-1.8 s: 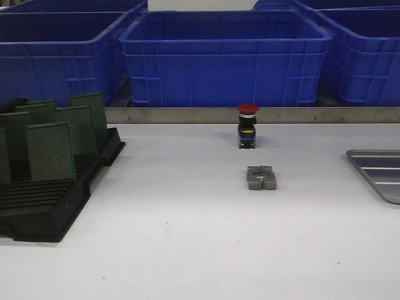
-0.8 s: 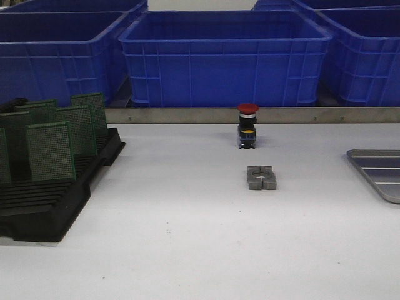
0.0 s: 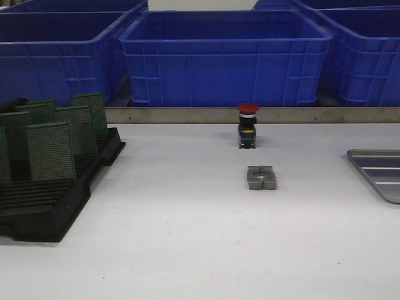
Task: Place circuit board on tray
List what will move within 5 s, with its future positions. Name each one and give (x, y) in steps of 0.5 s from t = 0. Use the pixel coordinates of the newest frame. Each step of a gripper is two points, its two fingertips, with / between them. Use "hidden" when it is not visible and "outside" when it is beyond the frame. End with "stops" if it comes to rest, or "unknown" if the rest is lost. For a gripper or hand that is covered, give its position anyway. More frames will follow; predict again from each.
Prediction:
green perforated circuit board: (51, 152) (51, 152) (51, 152) (51, 152) (51, 152) (51, 152) (60, 123) (119, 56) (191, 27) (226, 37) (254, 44)
robot's left gripper: outside outside (15, 70)/(8, 89) (42, 109)/(30, 130) (51, 137)/(41, 159) (50, 153)/(44, 165) (48, 141)/(47, 142) (101, 52)/(101, 52) (234, 45)/(234, 45) (262, 68)/(262, 68) (262, 67)/(262, 68)

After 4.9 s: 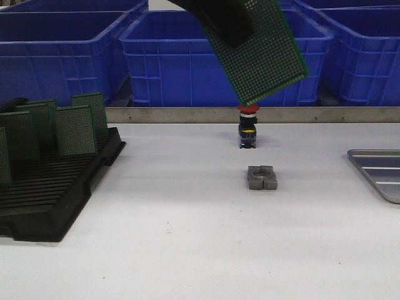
green perforated circuit board: (254, 44) (254, 44) (254, 44) (254, 45) (254, 45) (256, 44) (294, 42) (399, 67) (399, 137) (399, 158) (399, 171)
robot's left gripper: (262, 67)/(262, 68) (262, 67)/(262, 68) (262, 67)/(262, 68) (262, 67)/(262, 68) (262, 67)/(262, 68) (262, 67)/(262, 68) (259, 61)/(267, 74) stops
robot's right gripper: outside outside outside (334, 27)/(342, 31) (265, 53)/(272, 54) (260, 62)/(260, 62) (286, 53)/(286, 53) outside outside outside outside

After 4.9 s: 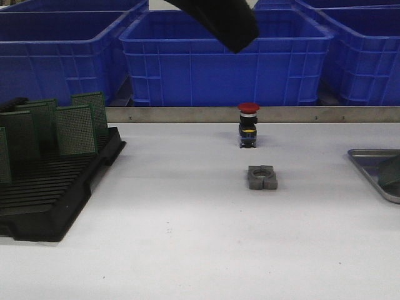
green perforated circuit board: (75, 131) (75, 131) (75, 131) (75, 131) (75, 131) (75, 131) (75, 131) (75, 131) (73, 131) (76, 118) (103, 70)
robot's left gripper: (259, 62)/(268, 75) (259, 62)/(268, 75) (199, 45)/(197, 65) (65, 48)/(56, 69) (64, 88)/(52, 109) (75, 103)/(65, 125) (80, 115)/(71, 136) (82, 118)/(74, 137) (79, 125)/(77, 128) (77, 125)/(77, 126) (98, 69)/(98, 69)
robot's right gripper: outside (398, 146)/outside stops

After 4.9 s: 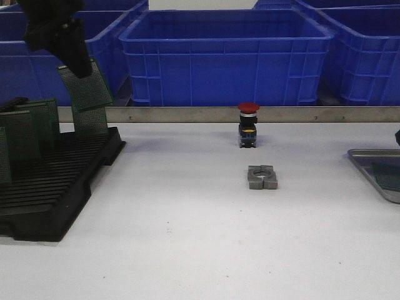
green perforated circuit board: (85, 85) (150, 30) (202, 42) (223, 47) (223, 47) (223, 47) (225, 49) (228, 51) (253, 56) (345, 75) (399, 112)
robot's left gripper: (89, 82)/(89, 82) (156, 25)/(156, 25) (235, 46)/(235, 46) (235, 46)/(235, 47) (235, 46)/(235, 47) (235, 46)/(235, 47) (235, 47)/(235, 47) (236, 46)/(237, 48) (235, 39)/(243, 53) stops
robot's right gripper: (398, 143)/outside (398, 143)/outside (395, 140)/outside (342, 50)/(349, 65) (290, 40)/(292, 41) (240, 41)/(244, 41) (223, 58)/(228, 57) (227, 59)/(227, 59) (243, 59)/(244, 59) (350, 75)/(350, 75) outside

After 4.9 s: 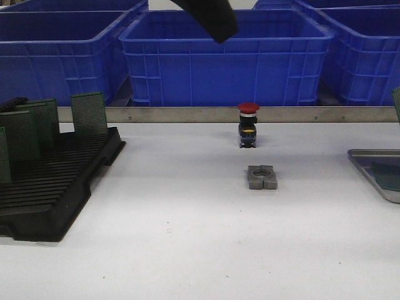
green perforated circuit board: (399, 105) (396, 141) (392, 171) (390, 177) stops
robot's left gripper: (235, 39)/(243, 53) (235, 39)/(243, 53) (235, 39)/(243, 53) (235, 39)/(243, 53) (234, 39)/(244, 52) (234, 39)/(244, 52) outside outside outside outside outside
robot's right gripper: outside outside (397, 152)/outside (396, 149)/outside outside outside outside outside outside outside outside

